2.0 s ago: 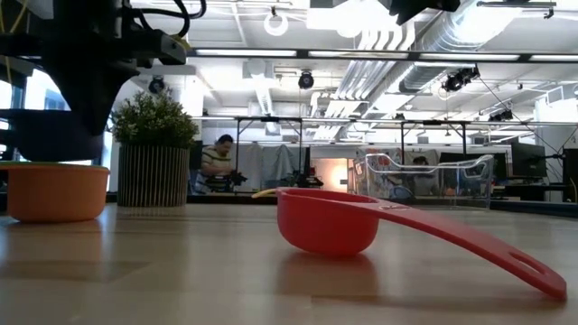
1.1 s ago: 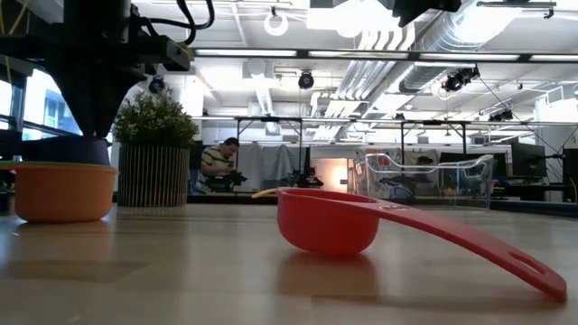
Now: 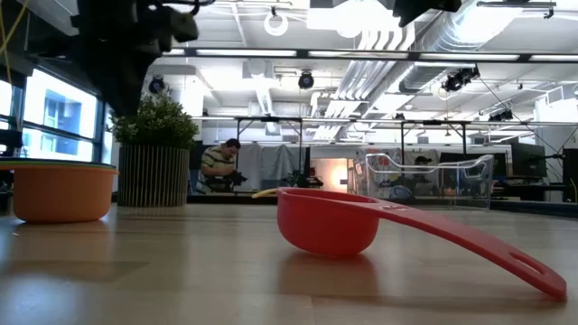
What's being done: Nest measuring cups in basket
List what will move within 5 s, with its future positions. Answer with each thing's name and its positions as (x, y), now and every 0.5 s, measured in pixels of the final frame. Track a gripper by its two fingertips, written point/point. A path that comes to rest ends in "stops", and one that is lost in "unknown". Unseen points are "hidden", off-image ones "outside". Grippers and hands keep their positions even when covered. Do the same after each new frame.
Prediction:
yellow measuring cup: (291, 199) (291, 199) (291, 199) (291, 199) (291, 199) (291, 199) (291, 198) (291, 198) (291, 197) (289, 197) (276, 181)
robot's left gripper: (128, 118)/(136, 117) (174, 112)/(180, 111) (228, 109)/(235, 104) (261, 91)/(265, 85) (272, 84)/(276, 80) (289, 113)/(293, 111) (288, 157)/(292, 155) (284, 182)/(289, 181) (284, 187)/(289, 186) (283, 197)/(285, 197) (265, 197)/(265, 197)
robot's right gripper: (395, 20)/(399, 26) (394, 19)/(400, 26) (392, 21)/(400, 28) (389, 27)/(398, 33) (381, 41)/(390, 45) stops

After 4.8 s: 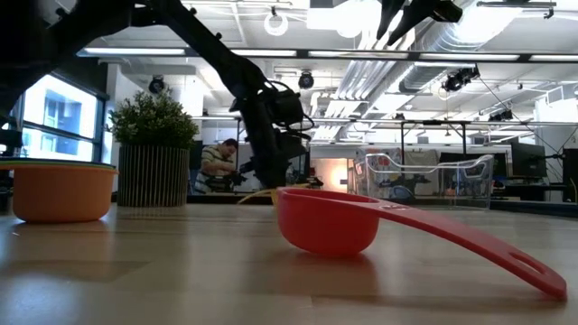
orange measuring cup: (60, 191) (60, 191) (60, 191) (60, 191) (60, 191) (60, 191) (60, 191) (62, 191) (69, 191) (75, 191) (77, 192)
green measuring cup: (59, 184) (59, 184) (59, 184) (59, 184) (59, 184) (59, 184) (59, 184) (61, 184) (68, 184) (75, 184) (76, 185)
dark blue measuring cup: (59, 180) (59, 180) (59, 180) (59, 180) (59, 180) (59, 180) (59, 180) (61, 180) (67, 180) (74, 180) (75, 180)
yellow measuring cup: (284, 197) (264, 158) (231, 71) (198, 53) (165, 34) (128, 35) (87, 83) (73, 129) (74, 144) (75, 159) (74, 172)
robot's left gripper: (280, 197)/(280, 197) (261, 160)/(261, 160) (232, 83)/(232, 83) (182, 42)/(183, 42) (158, 34)/(158, 34) (121, 50)/(121, 50) (75, 98)/(76, 98) (43, 146)/(44, 146) (50, 164)/(51, 164) (56, 164)/(66, 164) (57, 147)/(75, 146)

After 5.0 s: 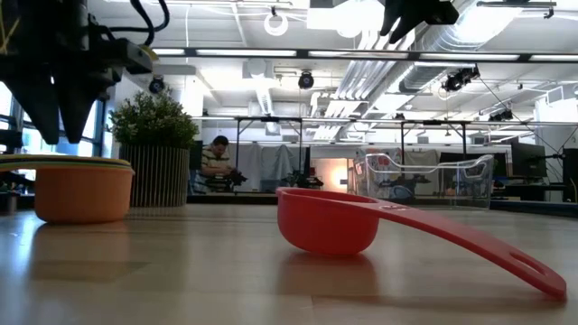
robot's left gripper: (57, 145)/(74, 144) (31, 107)/(47, 104) outside outside outside outside (10, 193)/(19, 185) (16, 147)/(23, 138) (45, 24)/(46, 4) outside outside
robot's right gripper: (383, 37)/(391, 44) (385, 32)/(392, 39) (394, 8)/(404, 18) (378, 7)/(390, 18) (370, 6)/(381, 18) (372, 4)/(383, 16) (374, 2)/(384, 14) outside/(389, 8) outside outside outside

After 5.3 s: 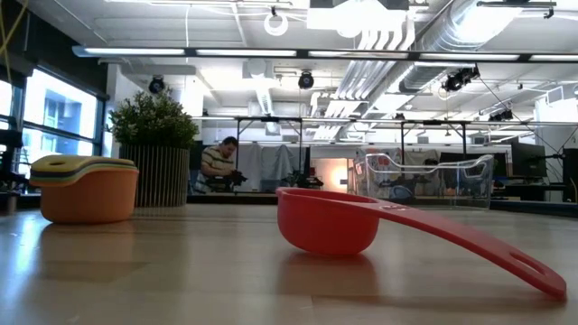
robot's right gripper: outside outside outside outside outside outside/(29, 24) outside/(25, 116) outside/(5, 173) outside/(10, 177) outside outside

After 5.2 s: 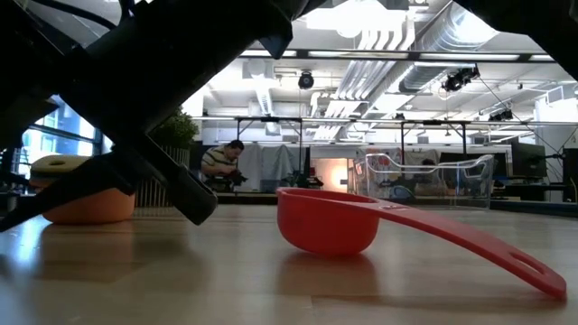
teal measuring cup: hidden hidden hidden (24, 101) (75, 113) (99, 126) (96, 130) (92, 135) (91, 151) (91, 165) (91, 165)
robot's right gripper: outside outside outside (54, 110)/(54, 110) (131, 133)/(131, 133) (133, 135)/(133, 135) (131, 142)/(131, 142) (128, 150)/(128, 150) (126, 148)/(134, 153) (123, 142)/(135, 151) (143, 140)/(157, 148)

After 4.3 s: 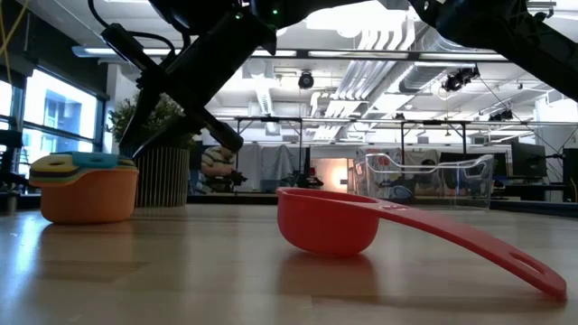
orange measuring cup: (87, 194) (87, 194) (87, 194) (87, 194) (87, 194) (87, 194) (87, 194) (87, 194) (91, 194) (110, 195) (160, 196)
green measuring cup: (86, 187) (86, 187) (86, 187) (86, 187) (86, 187) (86, 187) (86, 187) (86, 187) (90, 187) (109, 188) (159, 189)
dark blue measuring cup: (85, 181) (85, 181) (85, 181) (85, 181) (85, 181) (85, 181) (85, 181) (85, 181) (89, 182) (108, 182) (159, 183)
yellow measuring cup: (84, 174) (84, 174) (84, 174) (84, 174) (84, 174) (84, 174) (84, 174) (84, 174) (88, 174) (107, 175) (159, 176)
teal measuring cup: (91, 165) (91, 165) (91, 165) (86, 165) (83, 165) (82, 165) (82, 165) (82, 165) (86, 165) (105, 165) (157, 166)
robot's left gripper: outside outside outside outside outside outside (62, 51)/(67, 45) (34, 116)/(43, 113) (27, 155)/(39, 153) (36, 187)/(49, 187) (96, 211)/(109, 207)
robot's right gripper: (124, 147)/(136, 155) (143, 130)/(156, 138) (143, 169)/(158, 176) (112, 168)/(128, 176) (96, 147)/(112, 158) (148, 91)/(160, 101) (240, 2)/(247, 10) outside/(291, 4) (297, 8)/(302, 13) outside/(312, 4) outside/(314, 4)

